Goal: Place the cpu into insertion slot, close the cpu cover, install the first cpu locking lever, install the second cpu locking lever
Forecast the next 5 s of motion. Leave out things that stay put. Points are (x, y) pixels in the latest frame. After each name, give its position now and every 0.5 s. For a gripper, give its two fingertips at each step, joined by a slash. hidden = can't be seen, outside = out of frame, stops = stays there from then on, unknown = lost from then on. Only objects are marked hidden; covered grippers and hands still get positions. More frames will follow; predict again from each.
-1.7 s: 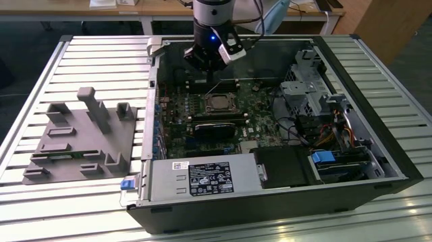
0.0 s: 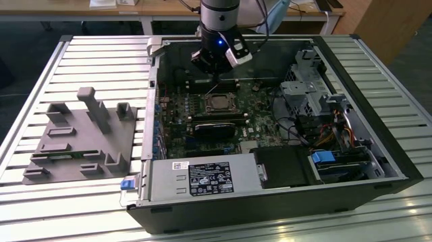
gripper: (215, 85)/(215, 85) (217, 85)/(216, 85) (218, 86)/(218, 86) (220, 87)/(220, 87) (221, 88)/(221, 88) (221, 89)/(221, 89) (222, 90)/(222, 90) (222, 92)/(222, 92) stops

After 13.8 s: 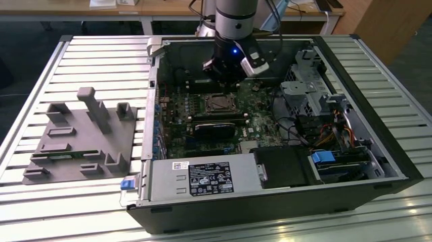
gripper: (226, 96)/(225, 96) (226, 99)/(226, 99) (227, 103)/(227, 103) (227, 104)/(227, 104) (228, 107)/(227, 107) (227, 109)/(227, 109) (223, 109)/(223, 109) (219, 110)/(218, 110) (217, 111)/(217, 111) stops

